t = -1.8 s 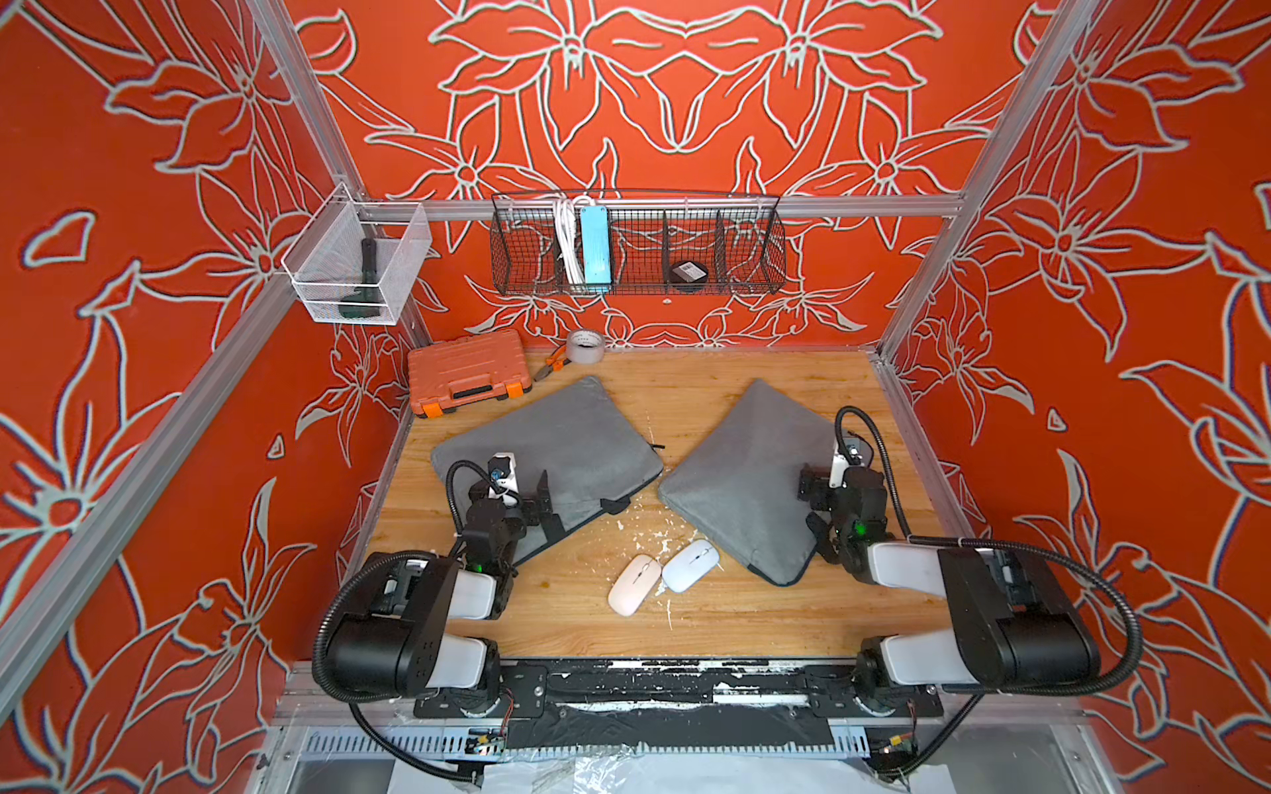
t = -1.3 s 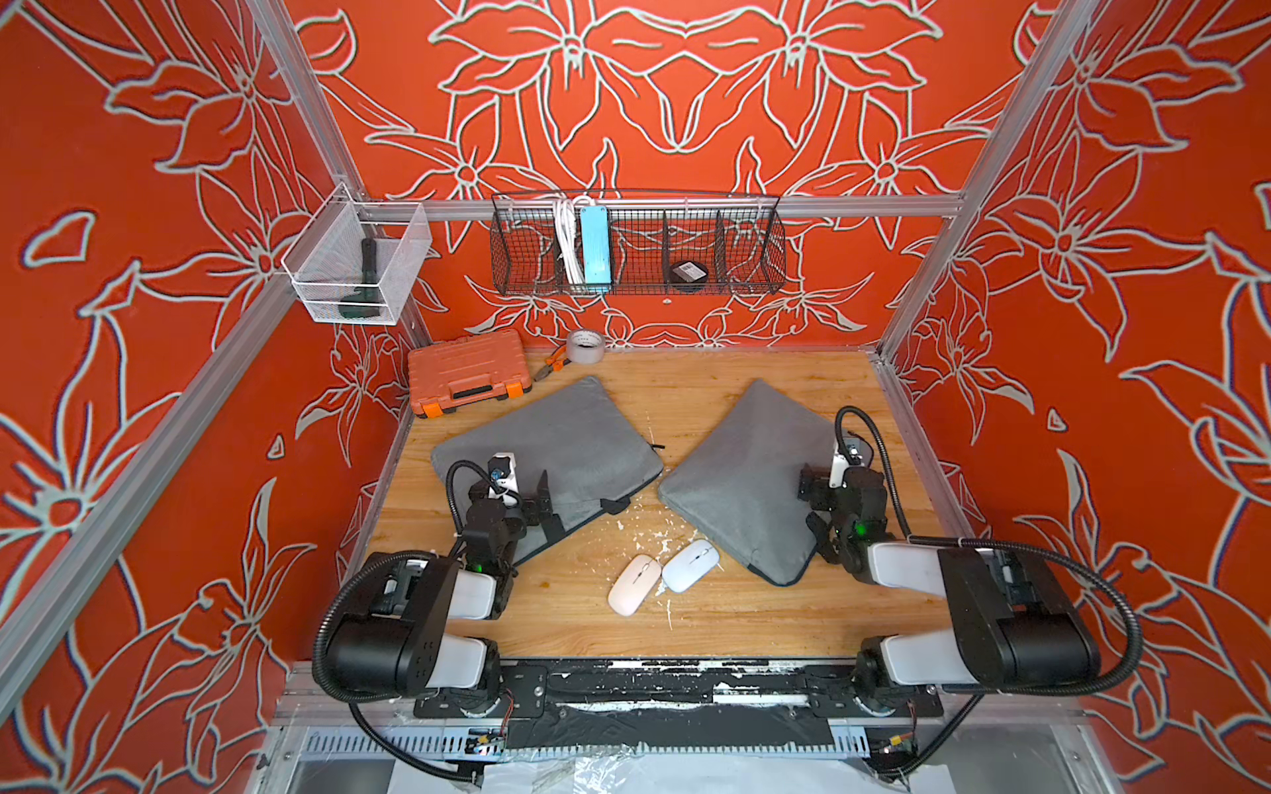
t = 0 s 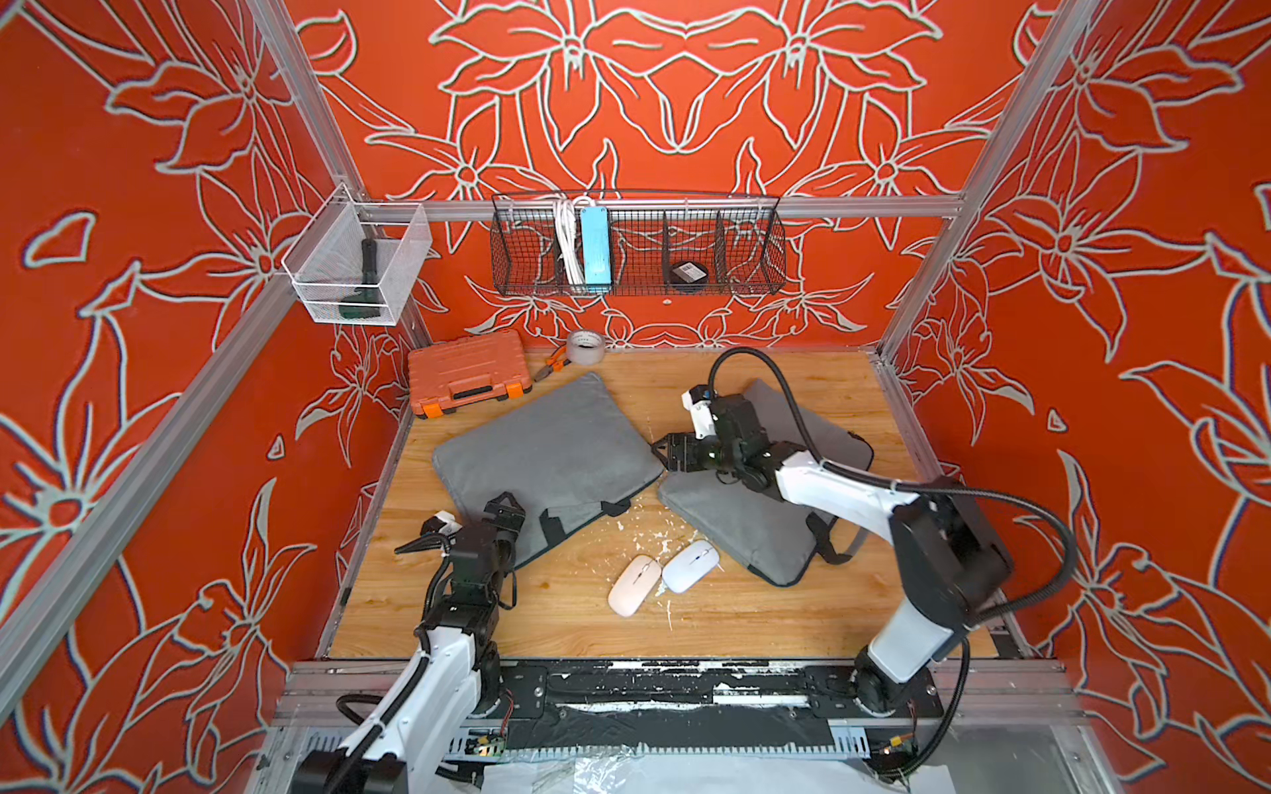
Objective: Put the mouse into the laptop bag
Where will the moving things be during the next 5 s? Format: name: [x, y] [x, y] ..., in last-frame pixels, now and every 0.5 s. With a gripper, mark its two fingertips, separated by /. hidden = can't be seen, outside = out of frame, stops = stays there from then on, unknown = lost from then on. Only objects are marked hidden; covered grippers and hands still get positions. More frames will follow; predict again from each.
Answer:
grey laptop bag: [548, 461] [559, 449] [570, 439] [571, 437] [573, 434] [575, 437] [573, 444] [566, 449] stops
robot's left gripper: [495, 533]/[511, 495] [506, 499]/[524, 468] [490, 494]/[516, 461] [528, 508]/[544, 473] [535, 519]/[557, 482] [532, 502]/[557, 472] [528, 485]/[530, 483] [516, 486]/[519, 483] [512, 516]/[532, 478] [551, 528]/[569, 490] [555, 507]/[557, 505]
robot's right gripper: [652, 447]/[680, 445] [630, 450]/[659, 446] [664, 470]/[697, 464] [673, 463]/[704, 460] [652, 451]/[667, 452] [656, 472]/[658, 472] [649, 496]/[667, 493] [658, 504]/[674, 495] [659, 506]/[673, 493] [647, 505]/[658, 492] [652, 505]/[661, 494]

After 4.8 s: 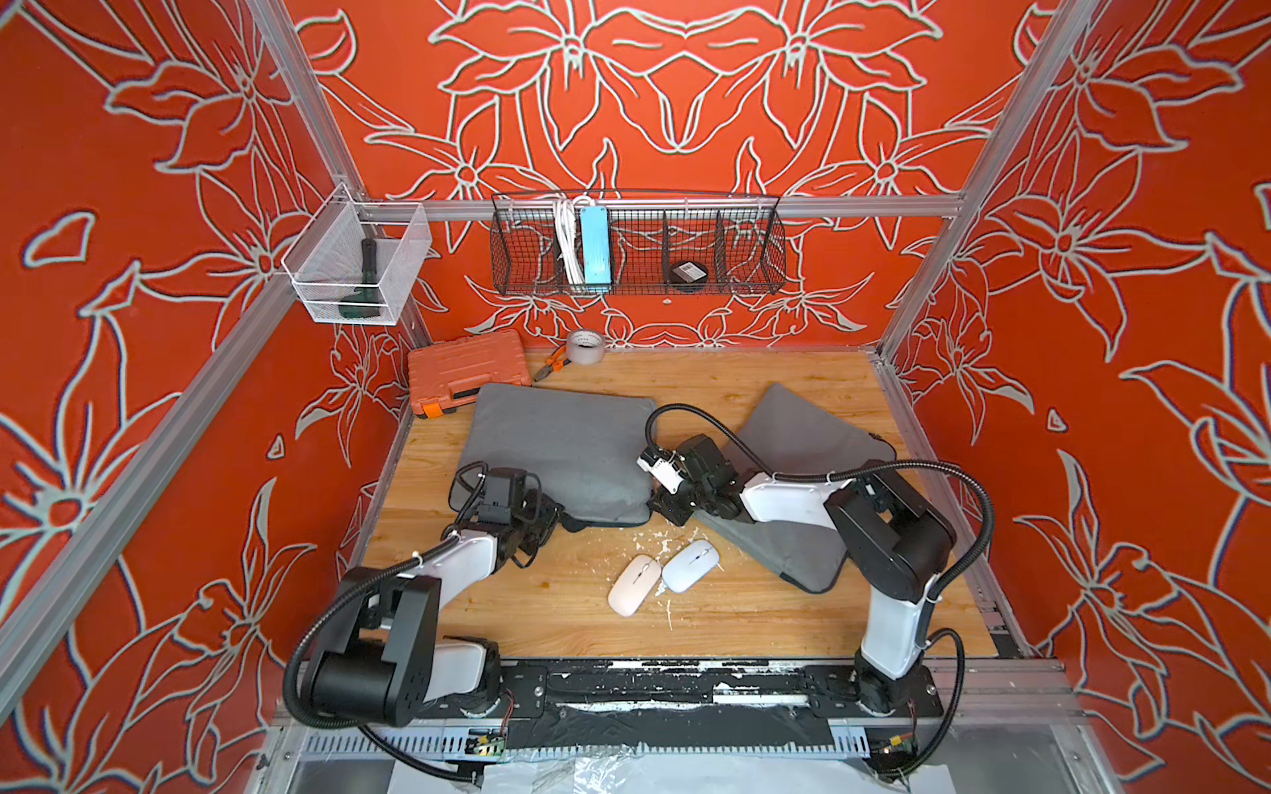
grey laptop bag: [556, 455] [555, 449] [556, 449] [560, 449] [561, 449] [564, 445] [578, 441] [581, 441] [587, 441] [589, 445] [583, 452]
robot's left gripper: [556, 518]/[562, 507] [550, 508]/[552, 505] [550, 508]/[552, 505] [551, 508]/[552, 506] [549, 508]/[550, 506] [532, 513]/[552, 478] [484, 513]/[502, 473] [511, 516]/[523, 488] [527, 502]/[527, 500] [527, 504]/[528, 502] [507, 524]/[519, 488]
robot's right gripper: [649, 504]/[658, 493] [654, 506]/[663, 494] [652, 497]/[655, 495] [653, 523]/[653, 523] [627, 543]/[627, 543] [640, 515]/[640, 515] [690, 459]/[690, 459] [684, 468]/[684, 468] [658, 486]/[658, 486] [591, 522]/[591, 522] [570, 532]/[570, 532]

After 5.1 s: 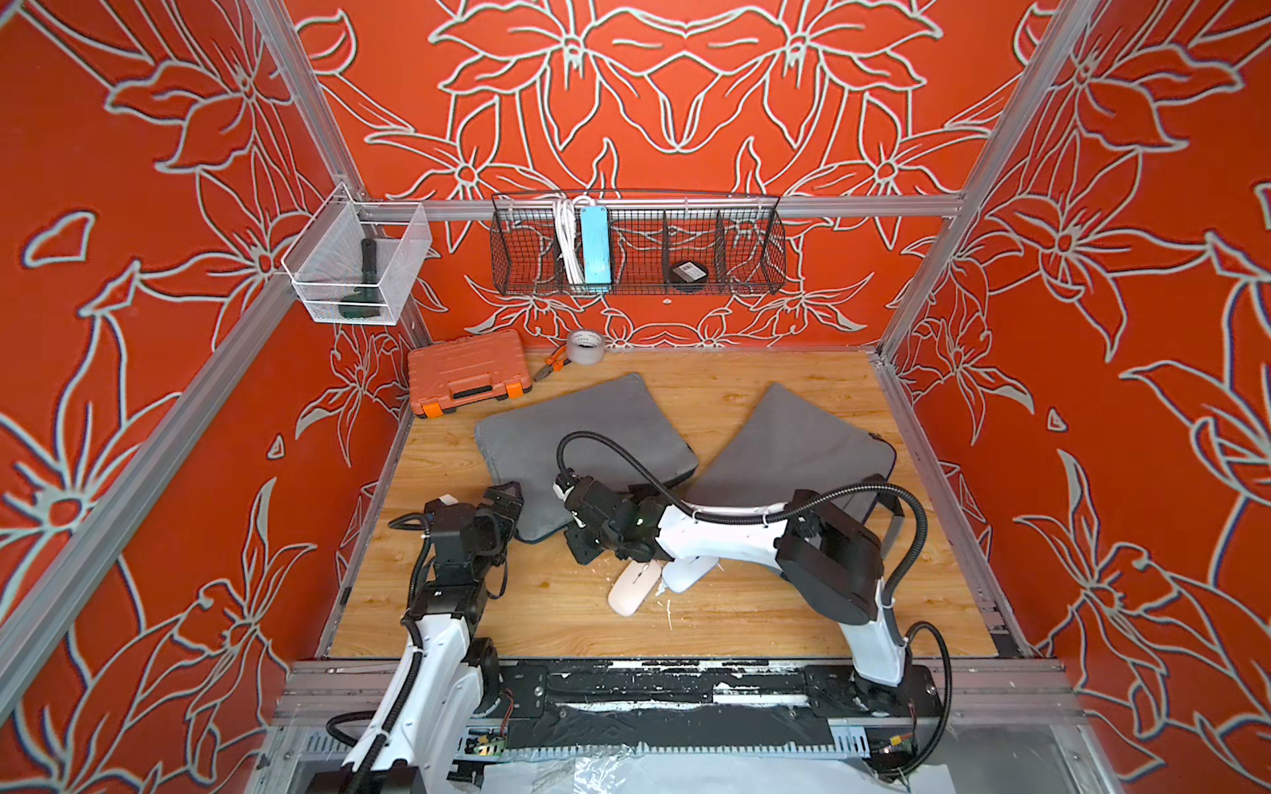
robot's left gripper: [504, 523]/[516, 484] [492, 529]/[502, 487] [522, 507]/[534, 475] [530, 489]/[530, 488] [526, 490]/[526, 489] [522, 492]/[522, 491] [499, 535]/[505, 496] [498, 534]/[508, 494] [510, 503]/[512, 494] stops
robot's right gripper: [571, 533]/[571, 533] [617, 520]/[617, 520] [637, 510]/[637, 510] [634, 518]/[634, 518] [619, 552]/[619, 552] [595, 562]/[595, 562] [600, 550]/[600, 550] [629, 529]/[629, 529] [629, 529]/[629, 529] [611, 534]/[611, 534] [601, 541]/[601, 541]

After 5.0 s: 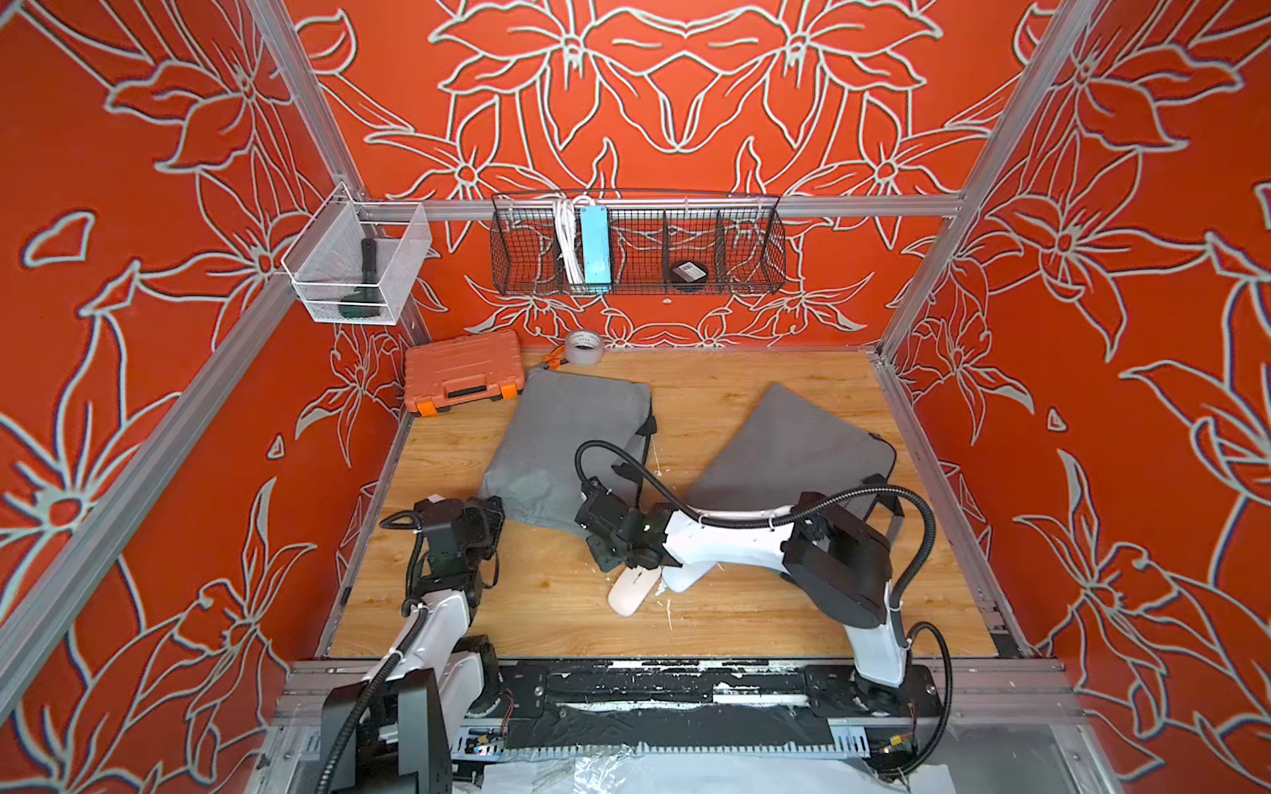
robot's left gripper: [500, 503]/[500, 501] [494, 509]/[494, 507] [503, 534]/[512, 496] [555, 565]/[562, 526] [565, 535]/[565, 534] [566, 535]/[567, 534] [563, 534]/[563, 533] [562, 536]/[562, 535] [556, 538]/[563, 510] [535, 484]/[557, 450] [510, 475]/[542, 439]
robot's right gripper: [601, 542]/[601, 542] [597, 552]/[597, 552] [599, 553]/[599, 553] [603, 552]/[603, 552] [601, 552]/[601, 552] [589, 559]/[589, 559] [586, 560]/[586, 560] [575, 561]/[575, 561] [570, 562]/[598, 543] [651, 538]/[698, 526] [704, 547]/[751, 546]

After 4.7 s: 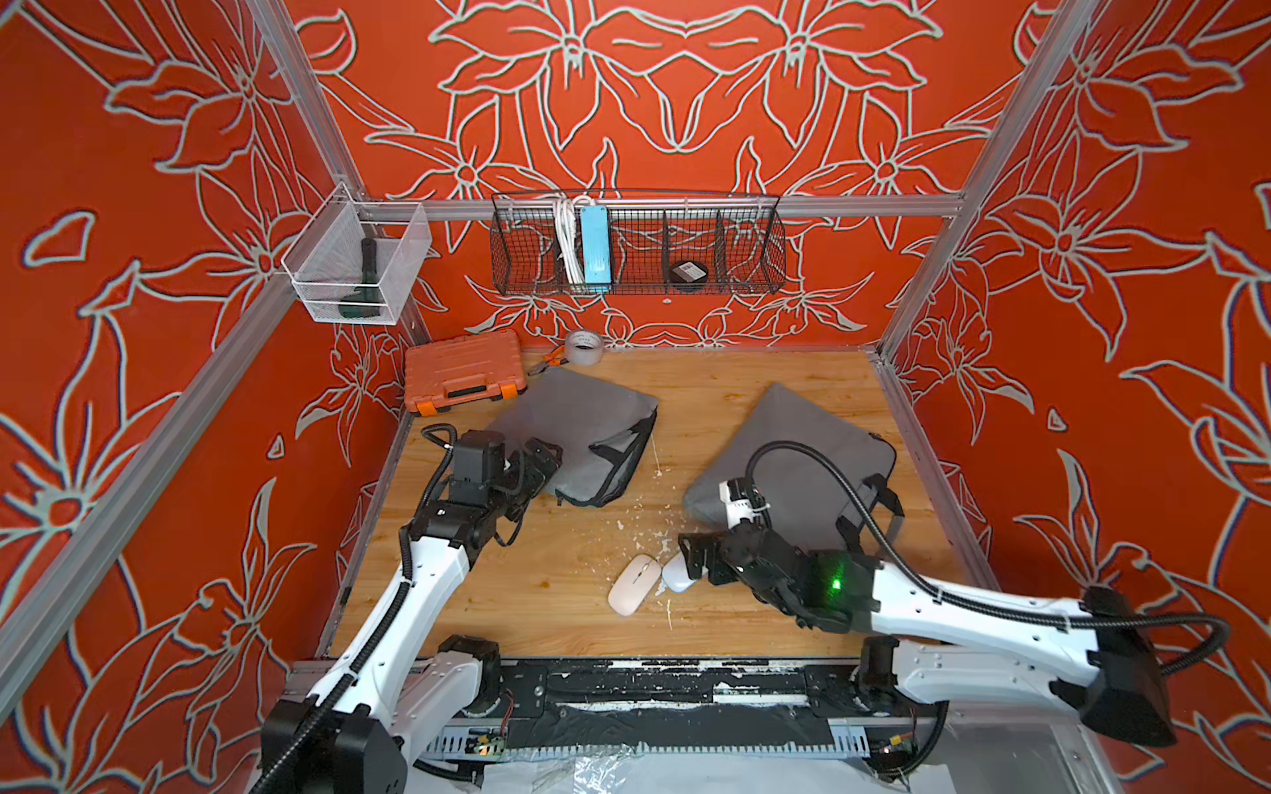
grey laptop bag: [570, 437] [566, 453] [565, 453] [564, 453] [563, 453] [560, 454] [556, 457] stops
white mouse: [689, 566] [689, 566] [689, 566] [688, 566] [687, 566] hidden hidden hidden hidden [669, 526] [643, 485]
robot's left gripper: [534, 485]/[561, 450] [502, 461]/[536, 428] [591, 457]/[625, 444] [597, 455]/[621, 450] [603, 467]/[631, 465] [611, 470]/[611, 470] [605, 460]/[605, 460] [601, 461]/[602, 461] [599, 461]/[600, 461] [601, 460]/[601, 460] [613, 463]/[613, 462]
robot's right gripper: [680, 538]/[727, 532] [710, 554]/[757, 554] [692, 575]/[735, 574] [680, 592]/[726, 589] [671, 593]/[719, 590] [663, 580]/[711, 576] [656, 566]/[701, 560] [651, 554]/[682, 550] [665, 566]/[696, 561] [659, 545]/[686, 543] [624, 479]/[648, 484]

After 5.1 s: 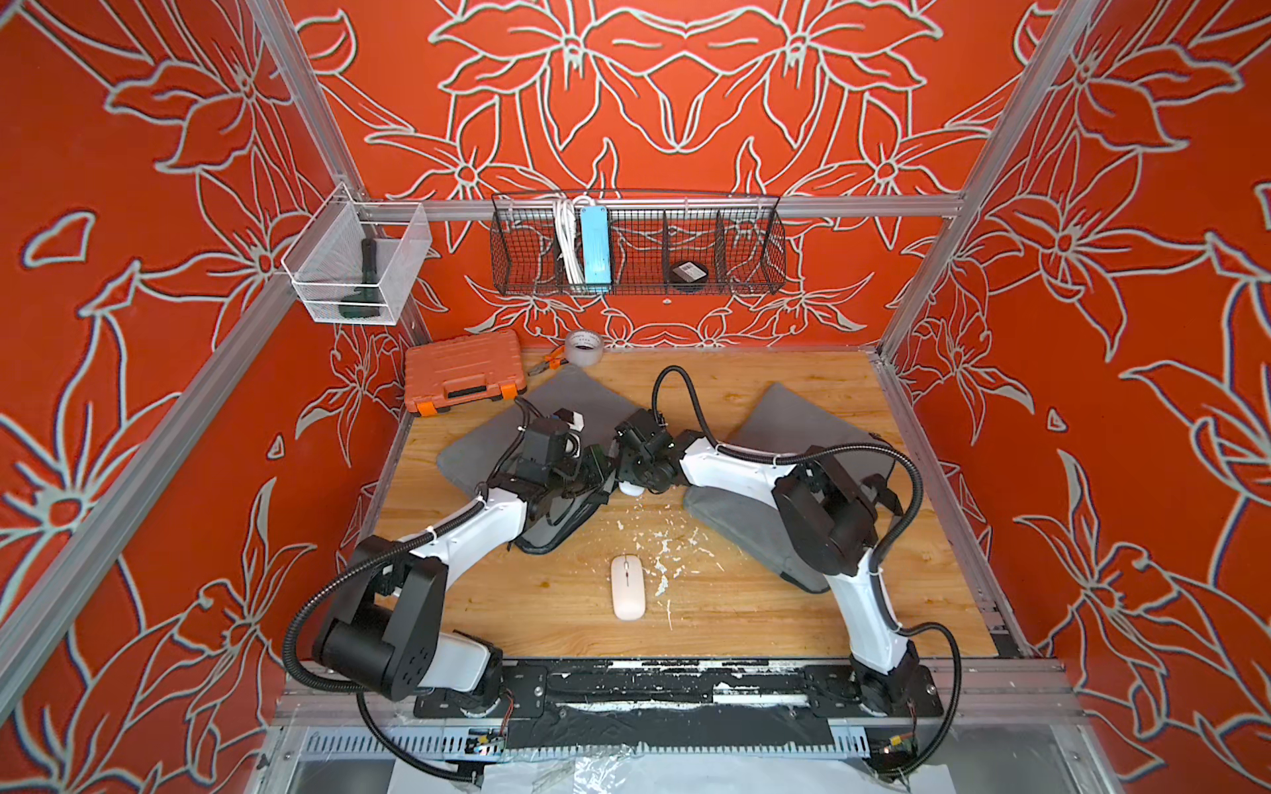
grey laptop bag: [548, 455] [542, 451] [539, 451] [540, 452] [540, 453] [540, 453] [540, 453] [540, 453] [540, 453] [559, 443] [572, 437]
white mouse: [633, 470] [626, 451] [616, 451] [615, 451] [613, 452] hidden hidden hidden hidden hidden hidden
robot's left gripper: [615, 464]/[615, 464] [619, 462]/[619, 461] [619, 457]/[620, 457] [607, 456]/[608, 456] [603, 463]/[603, 463] [603, 462]/[603, 462] [512, 471]/[531, 446] [472, 525]/[485, 490] [478, 519]/[489, 486] [487, 522]/[497, 490] [502, 523]/[509, 491]
robot's right gripper: [619, 468]/[642, 474] [617, 444]/[639, 452] [602, 432]/[627, 449] [644, 463]/[655, 468] [631, 463]/[636, 466] [617, 457]/[627, 462] [647, 485]/[679, 495] [583, 526]/[619, 527] [553, 529]/[562, 529] [605, 509]/[605, 509] [635, 485]/[657, 484]

